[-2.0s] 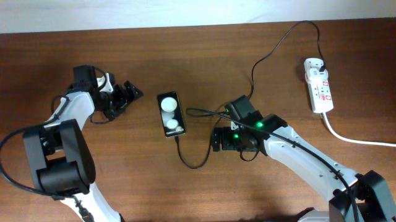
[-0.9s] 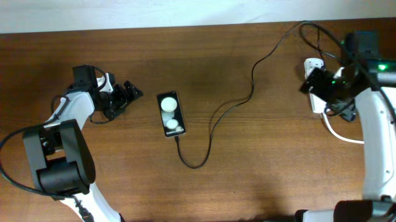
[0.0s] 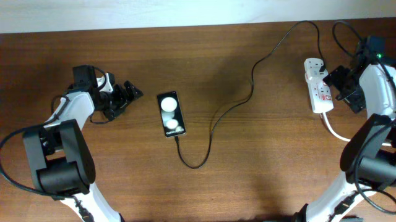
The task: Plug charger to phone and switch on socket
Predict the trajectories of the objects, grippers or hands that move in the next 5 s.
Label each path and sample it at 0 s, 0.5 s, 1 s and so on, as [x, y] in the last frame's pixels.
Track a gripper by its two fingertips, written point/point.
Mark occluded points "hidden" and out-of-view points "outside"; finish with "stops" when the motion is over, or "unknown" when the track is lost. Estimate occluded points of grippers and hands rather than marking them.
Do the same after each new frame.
robot's right gripper: [331, 86]/[352, 107] [328, 85]/[345, 106] [328, 84]/[343, 105] [326, 84]/[342, 106] [326, 84]/[342, 105] [323, 84]/[341, 105] [314, 96]/[336, 113] [322, 99]/[345, 116] stops

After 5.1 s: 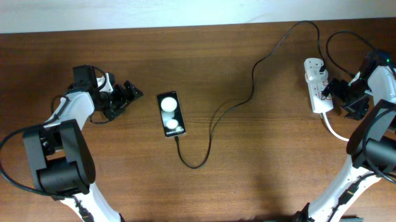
robot's left gripper: [126, 110]/[142, 94] [121, 105]/[139, 90] [149, 88]/[171, 80] [150, 89]/[176, 86] [149, 112]/[174, 117] [137, 141]/[162, 144] [133, 151]/[159, 153] [121, 143]/[151, 147] [114, 138]/[146, 144] stops

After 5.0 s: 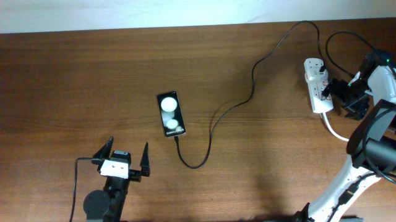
robot's right gripper: [322, 99]/[345, 116] [322, 99]/[345, 116] [322, 99]/[345, 116] [322, 99]/[345, 116] [322, 99]/[345, 116] [322, 99]/[345, 116] [322, 99]/[345, 116] [329, 89]/[354, 106] [299, 73]/[327, 85] [288, 68]/[318, 77] [283, 107]/[313, 116]

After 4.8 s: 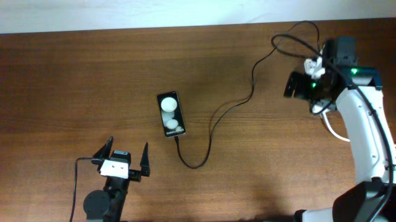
robot's right gripper: [286, 92]/[316, 101] [283, 119]/[313, 128] [274, 124]/[302, 131] [267, 129]/[294, 133] [264, 130]/[291, 133] [265, 133]/[291, 136] [266, 142]/[292, 143] [267, 145]/[294, 145] [270, 142]/[299, 140] [275, 135]/[306, 132] [275, 135]/[306, 131]

